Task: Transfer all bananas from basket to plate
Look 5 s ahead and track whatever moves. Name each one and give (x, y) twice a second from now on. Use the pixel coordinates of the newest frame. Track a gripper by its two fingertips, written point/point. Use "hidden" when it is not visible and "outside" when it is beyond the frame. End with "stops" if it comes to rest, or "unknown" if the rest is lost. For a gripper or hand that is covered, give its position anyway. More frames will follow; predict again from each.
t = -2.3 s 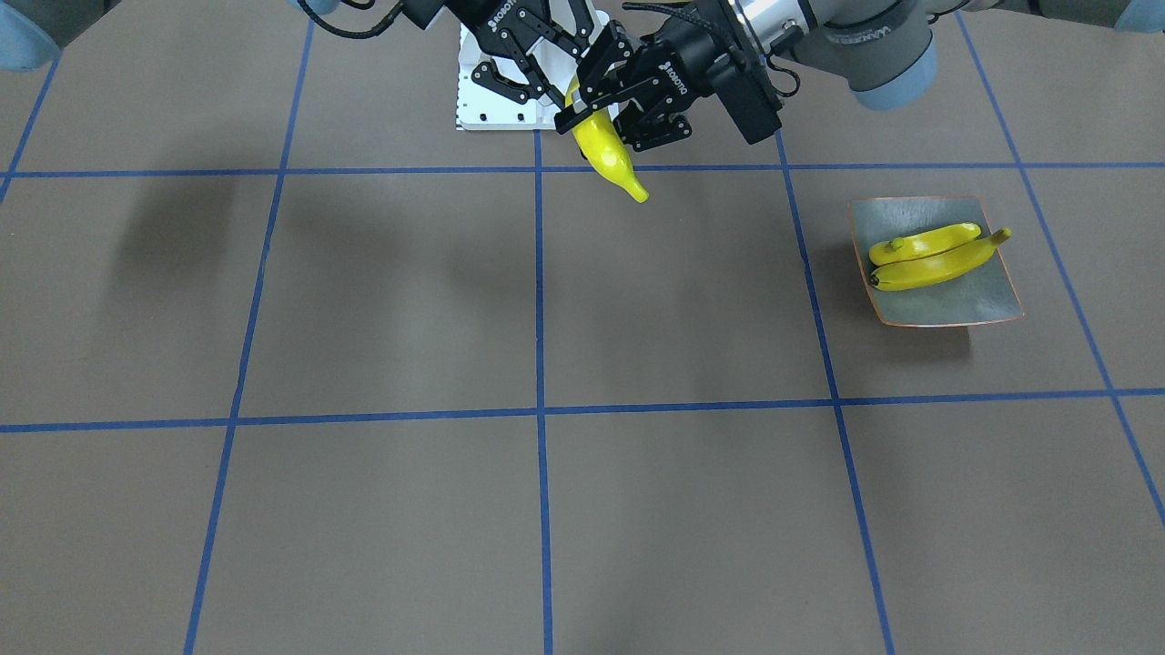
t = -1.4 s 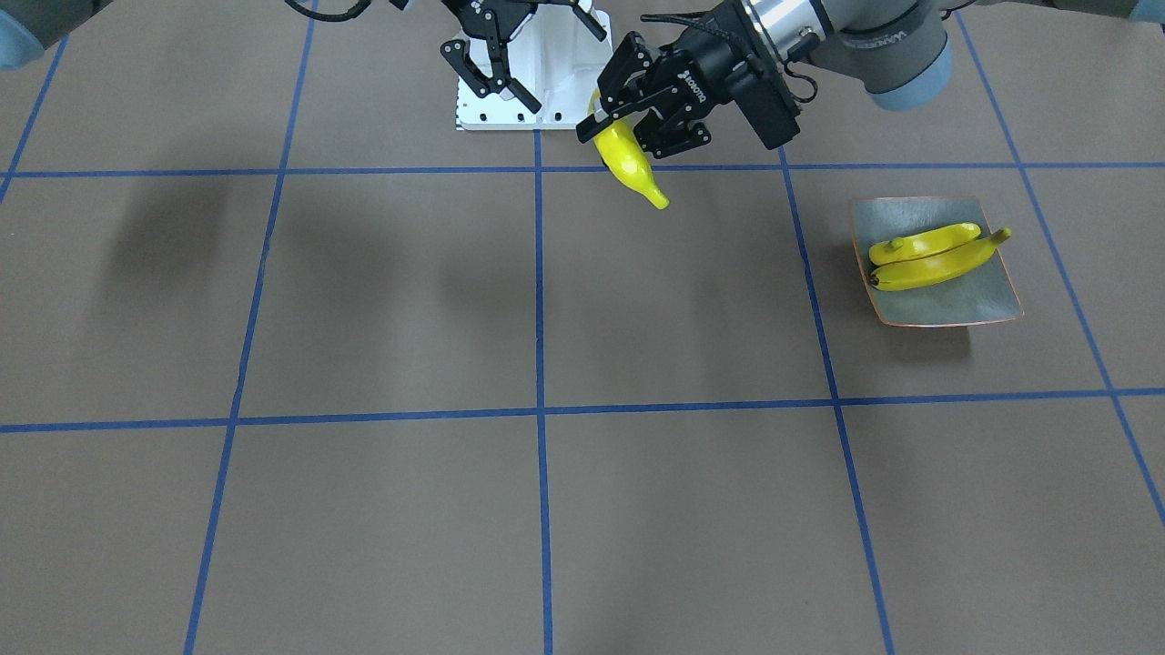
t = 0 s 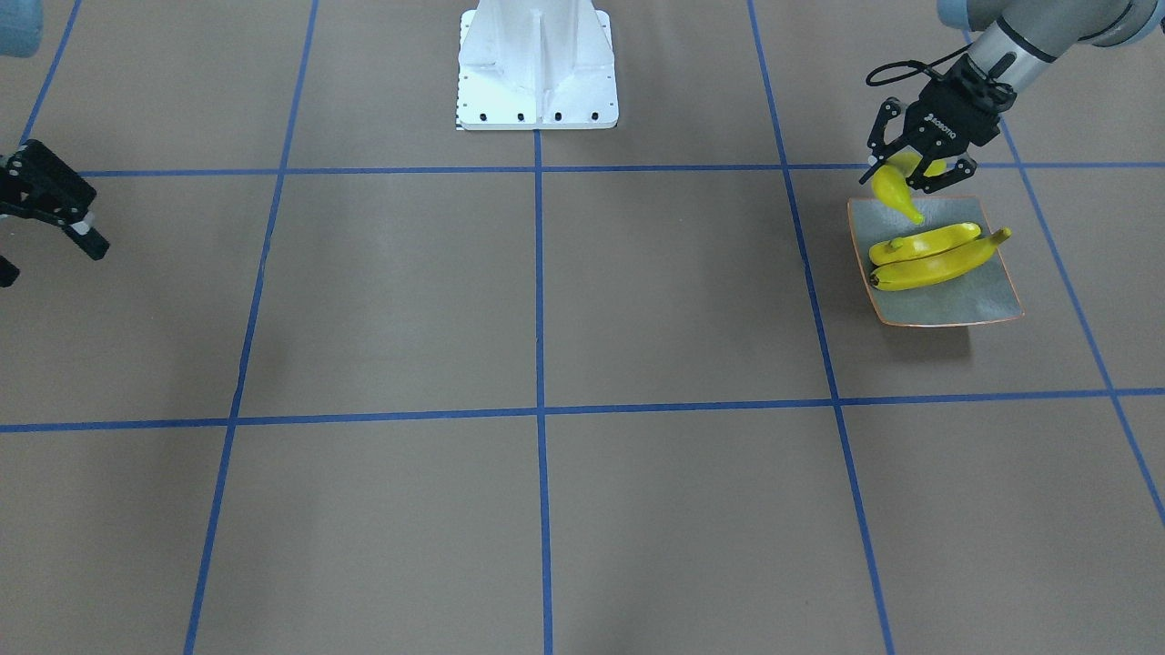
small yellow banana: (901, 182) (922, 203) (922, 212) (918, 220) stops
robot's left gripper: (883, 202)/(862, 184) (910, 224)/(888, 208) (908, 235)/(887, 218) (918, 245)/(868, 205) (912, 246)/(859, 205) (909, 244)/(856, 202) (907, 243)/(853, 202) (905, 244)/(851, 204) (901, 246)/(847, 207) stops
robot's right gripper: (101, 255)/(18, 280) (14, 266)/outside outside outside outside outside outside outside outside outside outside

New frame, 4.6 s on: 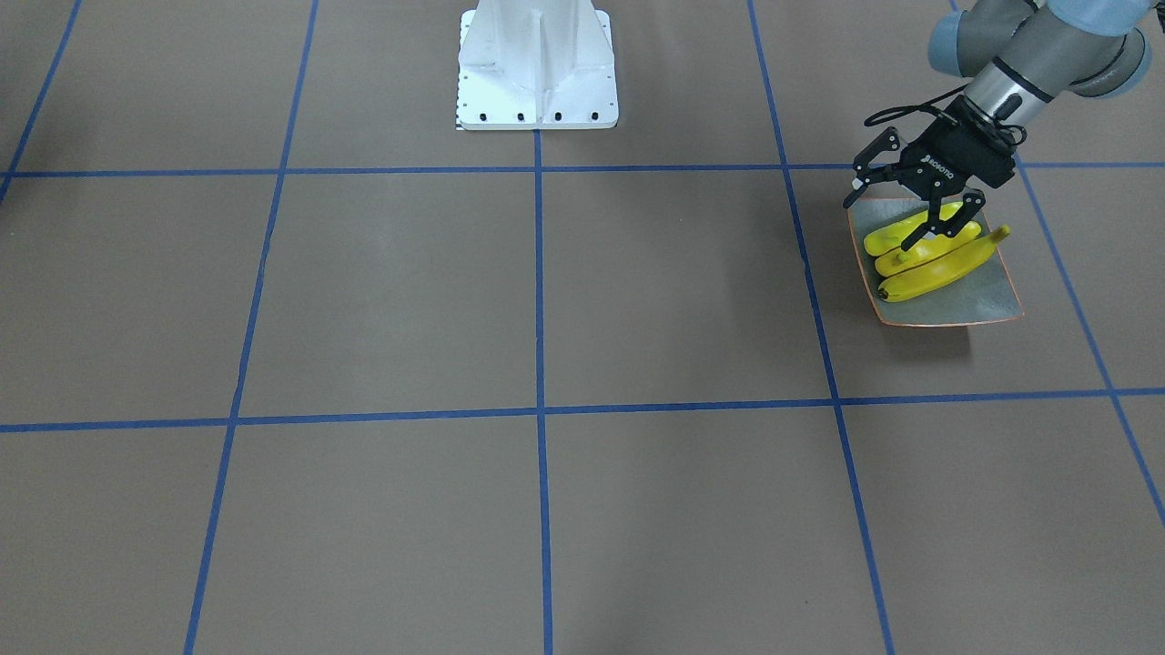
large curved yellow banana: hidden hidden hidden hidden hidden hidden hidden (7, 295) (136, 287) (327, 276) (453, 228)
robot's left gripper: (900, 248)/(846, 209) (896, 250)/(842, 210) (894, 249)/(841, 209) (891, 247)/(839, 207) (890, 248)/(838, 207) (887, 249)/(835, 208) (854, 249)/(803, 208) (801, 250)/(751, 207) (723, 224)/(675, 172) (647, 184)/(601, 124) (592, 145)/(546, 80)
robot's right gripper: outside outside outside outside outside outside outside outside (95, 331)/(61, 334) (346, 281)/(313, 291) (469, 203)/(441, 225)

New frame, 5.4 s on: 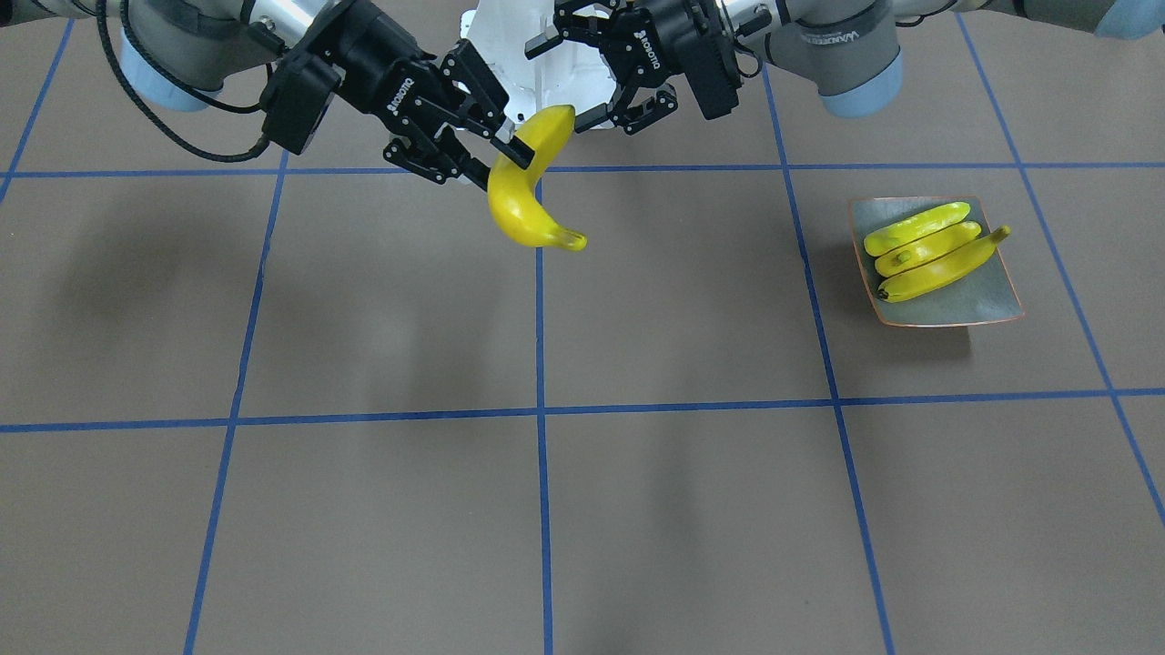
large curved yellow banana: (522, 182) (540, 148) (557, 138) (572, 145) (710, 171) (862, 199) (963, 225) (967, 242) (953, 243) (946, 240) (939, 236)
robot's left gripper: (571, 123)/(527, 53) (565, 117)/(522, 48) (544, 102)/(525, 73) (563, 113)/(545, 85) (702, 154)/(685, 131) (872, 174)/(855, 158) (947, 188)/(930, 181) (928, 206)/(910, 202) (928, 206)/(908, 201) (933, 208)/(908, 201) (949, 210)/(911, 197)
robot's right gripper: (535, 160)/(510, 188) (552, 122)/(530, 153) (562, 109)/(539, 146) (538, 110)/(495, 175) (406, 211)/(355, 252) (238, 265)/(184, 294) (52, 250)/outside outside outside outside outside

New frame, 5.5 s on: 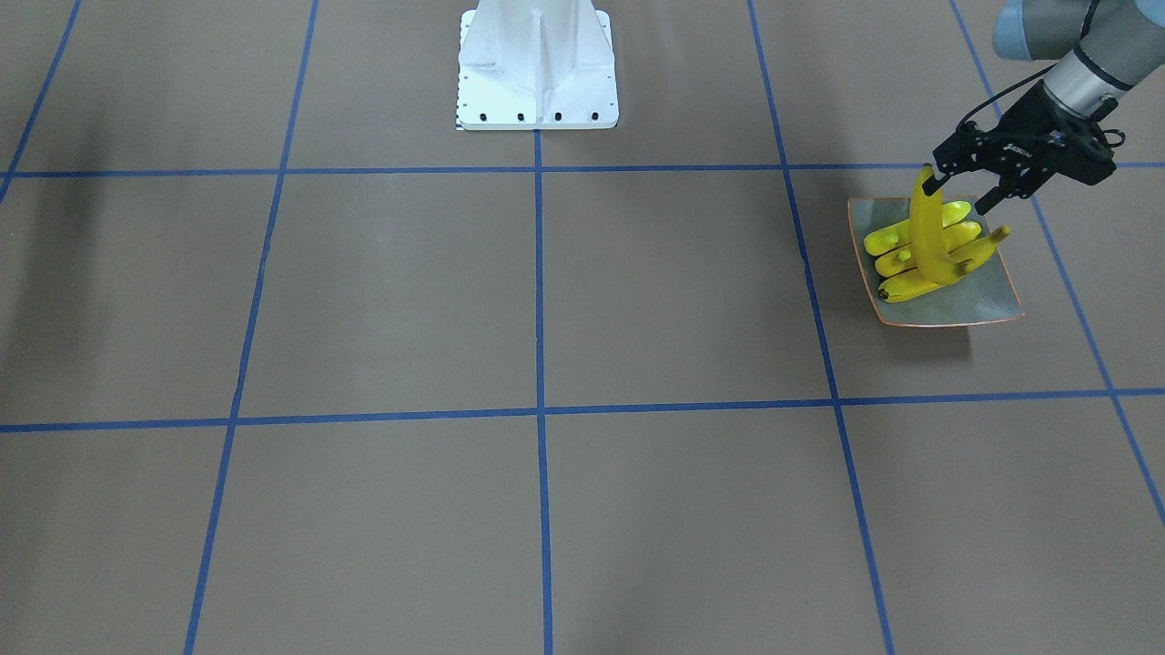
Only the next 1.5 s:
robot's left gripper: (1005, 213)/(953, 193) outside/(1106, 195) outside outside

